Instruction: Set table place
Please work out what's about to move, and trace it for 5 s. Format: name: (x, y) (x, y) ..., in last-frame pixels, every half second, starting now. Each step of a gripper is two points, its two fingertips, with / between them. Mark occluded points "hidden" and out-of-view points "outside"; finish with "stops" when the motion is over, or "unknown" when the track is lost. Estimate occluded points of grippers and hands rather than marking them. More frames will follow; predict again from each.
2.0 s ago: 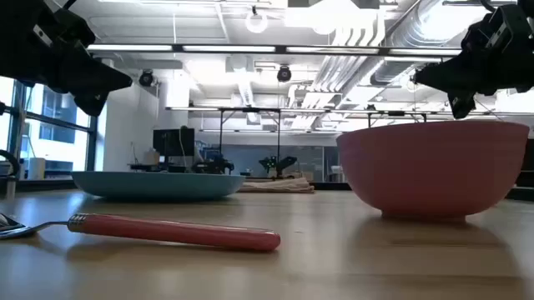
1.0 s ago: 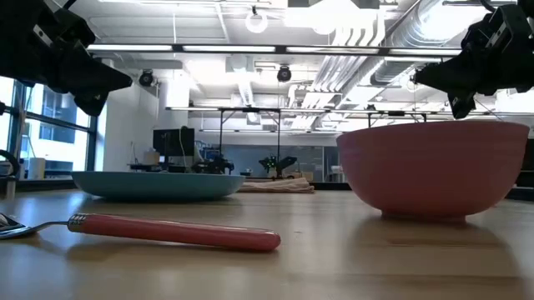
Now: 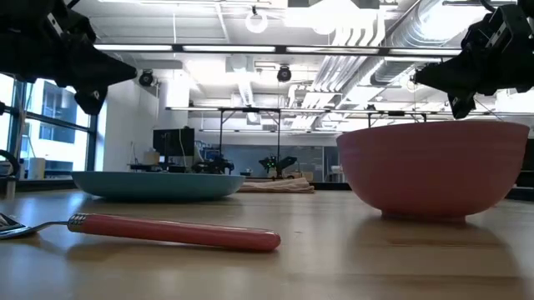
blue plate: (159, 186) (159, 186) (159, 186) (159, 186) (161, 186) (173, 186) (194, 188) (203, 189) (203, 189) (242, 190) (247, 189)
robot's left gripper: (140, 77)/(140, 77) (142, 81)/(142, 80) (156, 50)/(156, 50) (176, 123)/(176, 123) (174, 186)/(174, 186) (192, 195)/(192, 195) (241, 171)/(241, 171) (190, 45)/(190, 45) (161, 8)/(161, 8) stops
robot's right gripper: (415, 78)/(415, 78) (415, 78)/(415, 78) (412, 55)/(412, 55) (400, 29)/(400, 29) (379, 9)/(379, 9) outside outside (292, 85)/(292, 85) (241, 178)/(241, 178) (283, 197)/(283, 197) (273, 149)/(273, 149)

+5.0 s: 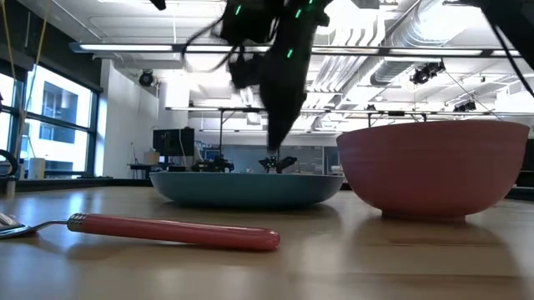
pink bowl: (432, 169) (432, 169) (432, 169) (435, 157) (413, 92) (273, 52) (245, 140) (249, 158) (250, 163) (256, 163) (256, 163)
robot's left gripper: (162, 10)/(162, 10) (162, 10)/(162, 10) (163, 10)/(163, 10) (163, 10)/(163, 10) (163, 10)/(163, 10) (162, 10)/(162, 10) (162, 10)/(162, 10) (162, 10)/(162, 10) (162, 10)/(162, 10) (162, 10)/(162, 10) (158, 22)/(158, 22)
robot's right gripper: (273, 149)/(273, 149) (399, 80)/(399, 82) (426, 124)/(430, 138) (447, 183)/(447, 187) (398, 107)/(398, 107) (276, 79)/(276, 79) (263, 164)/(263, 164) (268, 162)/(269, 162) (271, 160)/(274, 161) (315, 109)/(318, 110) (411, 119)/(417, 121)

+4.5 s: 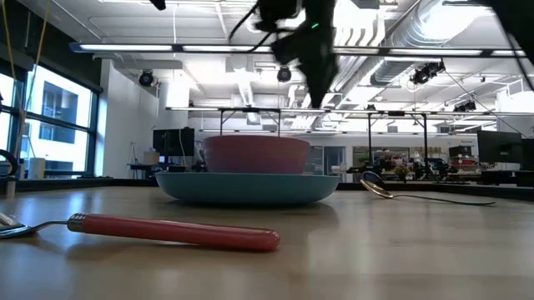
blue plate: (248, 189) (248, 189) (248, 189) (248, 189) (253, 189) (259, 189) (266, 189) stops
pink bowl: (256, 163) (256, 163) (256, 163) (257, 163) (261, 163) (267, 163) (273, 163) (277, 163) stops
metal spoon: (426, 196) (426, 196) (426, 196) (426, 196) (426, 196) (426, 196) (426, 196) (426, 196) (426, 196) (434, 182) (417, 168)
robot's left gripper: (162, 10)/(162, 10) (158, 22)/(158, 22) (128, 155)/(128, 155) (149, 188)/(149, 188) (175, 188)/(175, 188) (187, 183)/(187, 183) (162, 152)/(162, 152) (156, 60)/(158, 59) (149, 55)/(160, 53) (147, 56)/(158, 54) (144, 56)/(154, 53)
robot's right gripper: (315, 109)/(318, 110) (411, 119)/(417, 121) (391, 94)/(397, 98) (385, 85)/(390, 90) (388, 86)/(393, 91) (390, 87)/(395, 91) (411, 105)/(414, 109) (421, 156)/(426, 159) (411, 200)/(415, 199) (415, 207)/(415, 207) (411, 90)/(411, 90)

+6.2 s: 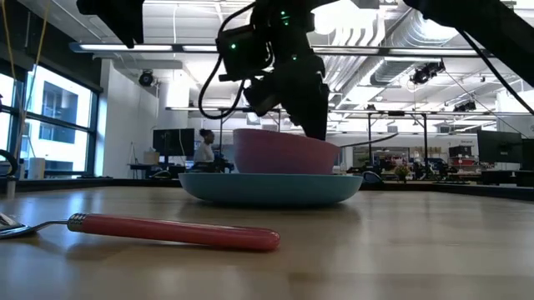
metal spoon: (331, 147) (309, 137) (312, 139) (321, 143) stops
robot's left gripper: (132, 49)/(141, 46) (133, 48)/(143, 45) (133, 48)/(143, 45) (133, 48)/(142, 45) (133, 48)/(142, 45) (133, 48)/(142, 45) (153, 46)/(159, 40) (141, 78)/(141, 72) (117, 92)/(108, 79) (19, 157)/(4, 144) (8, 233)/(25, 219)
robot's right gripper: (322, 153)/(322, 153) (307, 146)/(307, 146) (303, 134)/(304, 136) (296, 131)/(296, 131) (312, 153)/(312, 153) (303, 153)/(303, 153) (313, 94)/(313, 94) (336, 29)/(336, 29) (348, 6)/(348, 6) outside outside

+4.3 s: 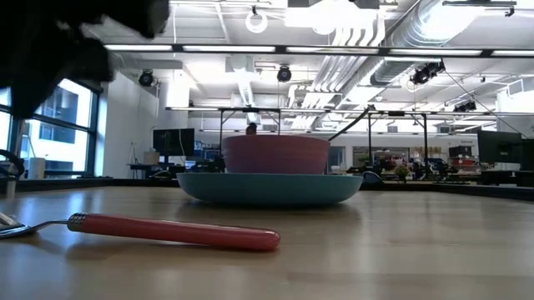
fork with red handle: (121, 227) (123, 227) (129, 227) (139, 227) (148, 227) (141, 200) (132, 184) (146, 167) (188, 85) (198, 62) (199, 58)
robot's left gripper: (66, 137)/(50, 124) (8, 214)/(17, 203) (35, 233)/(54, 215) (23, 237)/(42, 218) (35, 224)/(36, 223) (56, 207)/(56, 207) (64, 165)/(64, 165) (66, 162)/(66, 162) (117, 73)/(117, 73) (134, 41)/(134, 41) (138, 41)/(138, 41)
robot's right gripper: (350, 1)/(350, 1) outside outside outside outside outside outside outside (309, 12)/(305, 26) (297, 12)/(290, 40) (288, 43)/(282, 71)

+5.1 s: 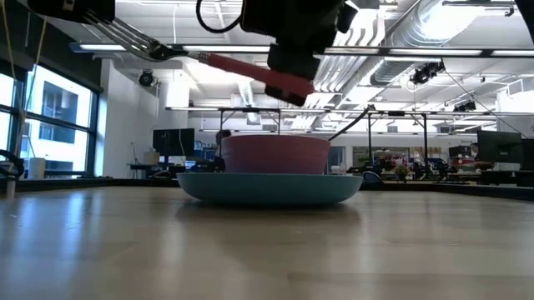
fork with red handle: (199, 57) (203, 54) (213, 50) (226, 51) (236, 60) (321, 58) (410, 37) (409, 90) (405, 137) (404, 177) (415, 193)
robot's left gripper: (138, 42)/(138, 41) (138, 41)/(138, 41) (150, 38)/(150, 38) (162, 41)/(162, 41) (171, 34)/(172, 33) (193, 11)/(201, 8) (210, 47)/(213, 47) (223, 63)/(225, 62) (220, 70)/(221, 69) stops
robot's right gripper: (285, 37)/(279, 65) (281, 30)/(274, 53) (284, 57)/(278, 80) (291, 52)/(285, 72) (295, 62)/(294, 63) (333, 77)/(333, 77) (409, 30)/(409, 30) (384, 89)/(384, 89) (400, 156)/(400, 156) (406, 205)/(406, 205) (438, 215)/(438, 215)

